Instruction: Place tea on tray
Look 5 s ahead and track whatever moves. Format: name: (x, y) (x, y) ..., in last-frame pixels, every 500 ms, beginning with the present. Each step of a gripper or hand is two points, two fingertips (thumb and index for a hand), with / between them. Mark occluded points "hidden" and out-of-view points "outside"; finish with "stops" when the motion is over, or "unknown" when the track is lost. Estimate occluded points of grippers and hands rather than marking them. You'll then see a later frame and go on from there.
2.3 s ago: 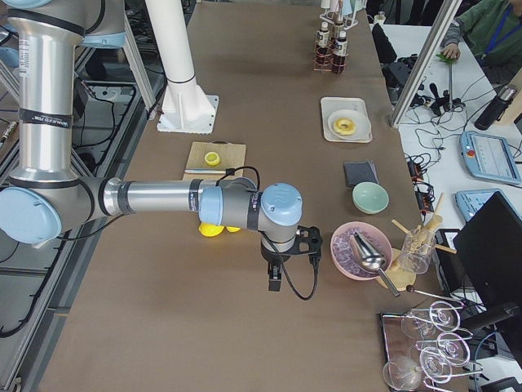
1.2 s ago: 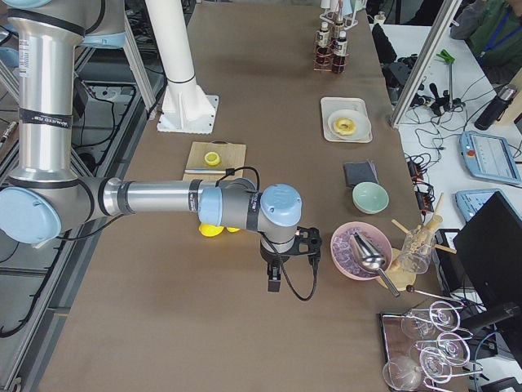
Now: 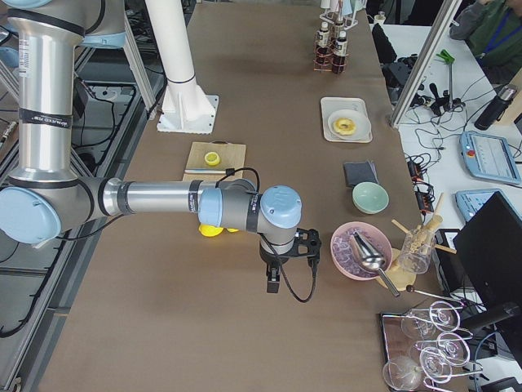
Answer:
robot's left gripper: outside outside outside outside/(312, 4) (320, 8)/(318, 16) (326, 17)/(325, 25) (329, 21)/(328, 29) stops
robot's right gripper: (273, 257)/(272, 287) (287, 244)/(290, 273) (299, 225)/(307, 253) (300, 221)/(310, 247) stops

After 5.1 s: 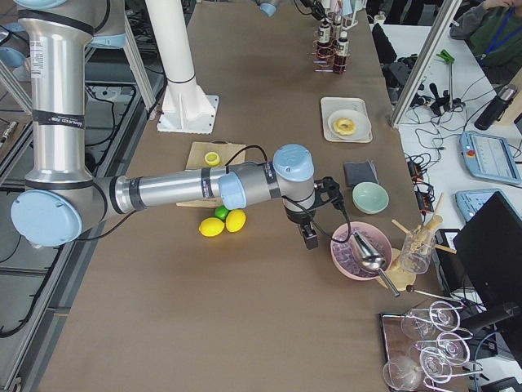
tea bottle with white cap: (324, 39) (323, 30) (323, 20) (315, 30) (302, 54) (289, 78) (284, 87) (280, 94) (279, 97) stops
robot's left gripper: (327, 22)/(327, 25) (329, 15)/(328, 18) outside/(329, 1) (324, 1)/(323, 3) (313, 28)/(310, 31) (295, 61)/(292, 65) (284, 74)/(281, 78) (284, 78)/(281, 82) (284, 81)/(281, 85) (285, 77)/(280, 84) (293, 59)/(286, 67)
robot's right gripper: (299, 220)/(310, 245) (299, 220)/(310, 245) (299, 220)/(310, 245) (303, 212)/(315, 237) (307, 181)/(324, 203) (309, 162)/(327, 181) (308, 160)/(326, 178) (308, 159)/(326, 177) (308, 160)/(326, 178) (308, 160)/(326, 178) (311, 146)/(328, 164)

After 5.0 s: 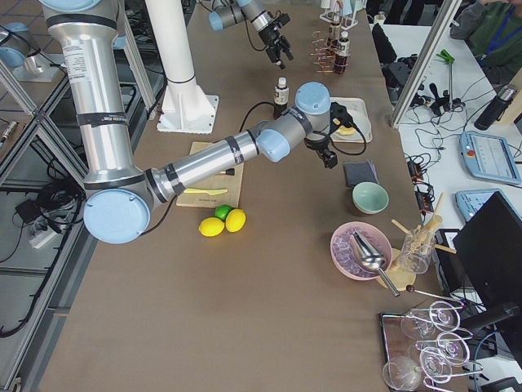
tea bottle with white cap: (281, 99) (281, 99) (281, 99) (281, 99) (281, 99) (281, 99) (281, 99) (282, 98) (293, 91) (315, 80) (326, 84)
robot's left gripper: (292, 60)/(285, 68) (305, 38)/(299, 45) (298, 17)/(293, 22) (292, 9)/(287, 14) (291, 6)/(287, 12) (291, 3)/(286, 10) stops
robot's right gripper: (310, 147)/(327, 165) (309, 111)/(323, 129) (296, 81)/(307, 98) (285, 68)/(294, 83) (276, 71)/(284, 84) (280, 75)/(286, 86) (282, 79)/(288, 88) (285, 79)/(287, 84) (294, 70)/(296, 74) (322, 57)/(325, 61) (343, 58)/(346, 62)

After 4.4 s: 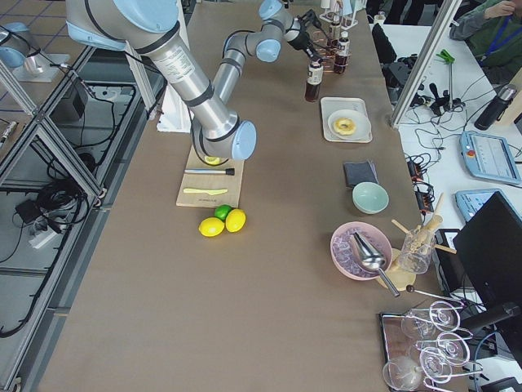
tea bottle with white cap: (314, 80) (324, 83) (335, 87) (342, 89) stops
robot's left gripper: (291, 2)/(287, 9) (292, 0)/(287, 7) outside/(288, 6) outside/(288, 6) outside/(288, 6) outside/(288, 5) outside/(286, 3) outside outside outside outside
robot's right gripper: (318, 58)/(321, 62) (342, 58)/(344, 62) (348, 65)/(350, 69) (348, 69)/(350, 73) (348, 70)/(350, 74) (344, 61)/(350, 72) (343, 73)/(347, 87) (338, 109)/(338, 125) (316, 153)/(316, 170) (295, 199)/(291, 218) (290, 233)/(289, 256)

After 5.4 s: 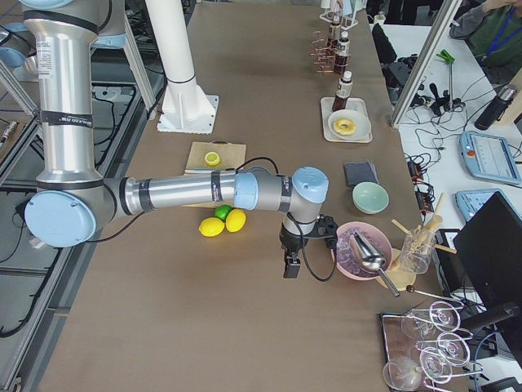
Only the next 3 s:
person's hand: (506, 1)/(514, 3) (489, 1)/(496, 2) (477, 24)/(472, 31) (469, 37)/(462, 45) (461, 47)/(454, 55) (455, 56)/(448, 64) (455, 56)/(448, 64)

